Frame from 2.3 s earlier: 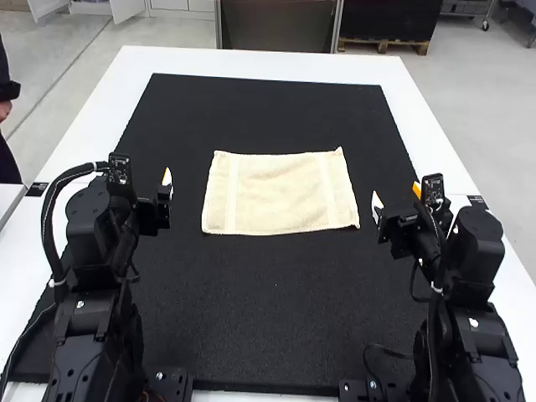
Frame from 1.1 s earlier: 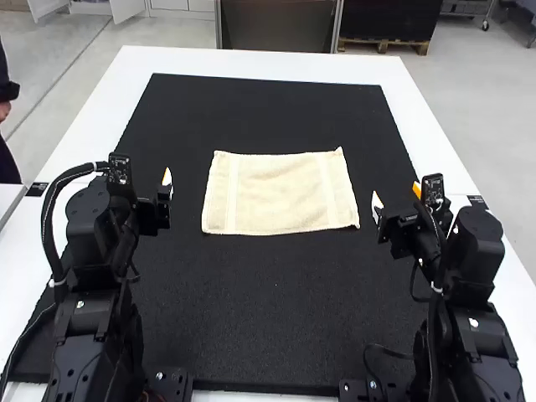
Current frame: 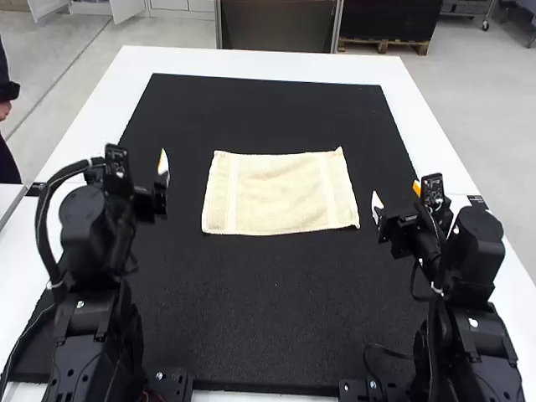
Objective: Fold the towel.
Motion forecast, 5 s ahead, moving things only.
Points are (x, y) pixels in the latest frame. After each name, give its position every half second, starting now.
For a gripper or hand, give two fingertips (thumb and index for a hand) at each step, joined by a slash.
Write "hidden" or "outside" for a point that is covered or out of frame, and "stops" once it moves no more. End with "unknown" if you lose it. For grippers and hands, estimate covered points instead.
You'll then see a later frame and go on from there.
human hand on the right: outside outside outside outside outside outside (481, 22)/(486, 28) (418, 10)/(425, 16) outside outside outside
robot's left gripper: (119, 152)/(163, 157) (80, 63)/(137, 66) (130, 95)/(166, 86) (152, 152)/(186, 147) (184, 167)/(213, 170) (192, 169)/(220, 172) (192, 156)/(219, 158) (194, 153)/(221, 156) (196, 156)/(222, 158) (202, 155)/(226, 157) (205, 160)/(225, 162)
robot's right gripper: (377, 193)/(417, 180) (414, 109)/(465, 99) (385, 104)/(419, 110) (381, 136)/(414, 140) (351, 176)/(380, 177) (340, 162)/(366, 161) (334, 160)/(359, 159) (332, 152)/(356, 151) (330, 146)/(353, 145) (326, 149)/(349, 148) (328, 150)/(348, 149)

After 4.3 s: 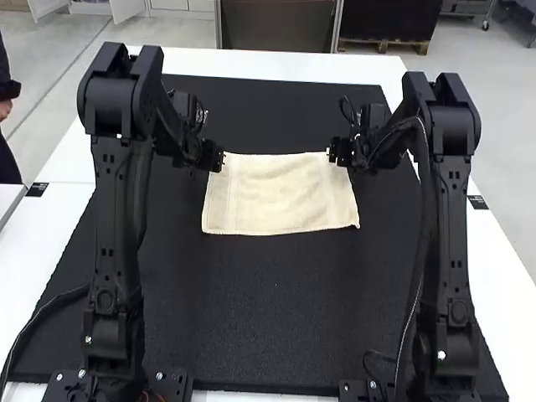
cream towel: (280, 193) (280, 193) (280, 192) (281, 190) (281, 186) (281, 185) (281, 189) (281, 196) (281, 204) (281, 208) (281, 213)
robot's left gripper: (199, 156)/(224, 158) (203, 160)/(227, 163) (216, 161)/(216, 161) (218, 150)/(218, 150) (217, 151)/(217, 151) (215, 146)/(215, 146) (211, 152)/(211, 152) (208, 168)/(208, 168) (205, 184)/(205, 184) (202, 198)/(203, 198) (185, 198)/(215, 200)
robot's right gripper: (328, 148)/(351, 148) (326, 150)/(349, 149) (339, 150)/(339, 150) (337, 149)/(337, 149) (348, 134)/(348, 134) (351, 144)/(351, 144) (352, 146)/(352, 146) (359, 163)/(359, 163) (362, 188)/(362, 188) (361, 201)/(361, 201) (350, 199)/(375, 205)

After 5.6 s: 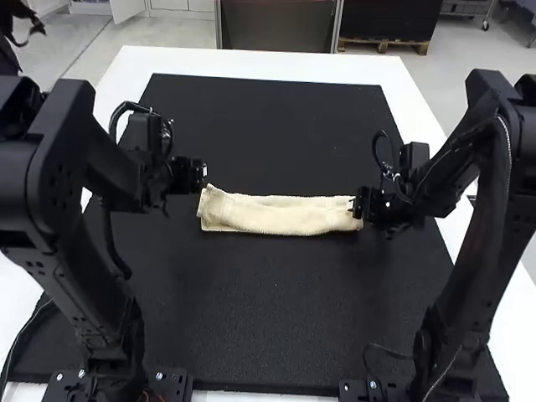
cream towel: (280, 214) (279, 214) (278, 214) (275, 210) (264, 208) (250, 209) (243, 208) (241, 209) (238, 212) (236, 212) (234, 216)
robot's left gripper: (173, 170)/(205, 167) (168, 169)/(200, 164) (168, 172)/(200, 167) (150, 155)/(183, 147) (125, 166)/(160, 154) (124, 161)/(159, 151) (125, 169)/(160, 159) (125, 169)/(160, 160) (126, 176)/(161, 167) stops
robot's right gripper: (347, 207)/(372, 212) (345, 205)/(369, 209) (342, 210)/(342, 210) (341, 188)/(342, 188) (301, 170)/(301, 170) (258, 183)/(258, 183) (237, 183)/(238, 183) (228, 178)/(235, 177) (214, 195)/(221, 195) (208, 181)/(216, 182) (223, 164)/(228, 166)

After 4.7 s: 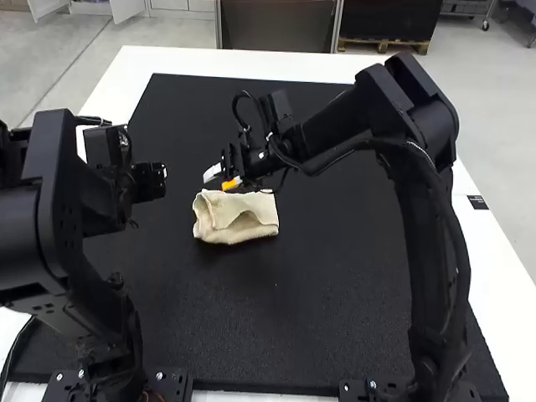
robot's left gripper: (126, 176)/(161, 167) (126, 175)/(161, 166) (125, 174)/(161, 165) (125, 172)/(161, 163) (123, 157)/(159, 149) (125, 100)/(165, 96) (118, 58)/(164, 56) (95, 57)/(149, 57) (68, 45)/(130, 44) (70, 51)/(139, 65) (118, 109)/(169, 124)
robot's right gripper: (206, 177)/(223, 179) (226, 174)/(226, 174) (220, 194)/(220, 194) (222, 217)/(222, 217) (238, 114)/(239, 114) (305, 57)/(305, 57) (374, 53)/(374, 53) (411, 56)/(411, 56) (431, 69)/(431, 69) (439, 72)/(494, 68) (412, 125)/(462, 123)

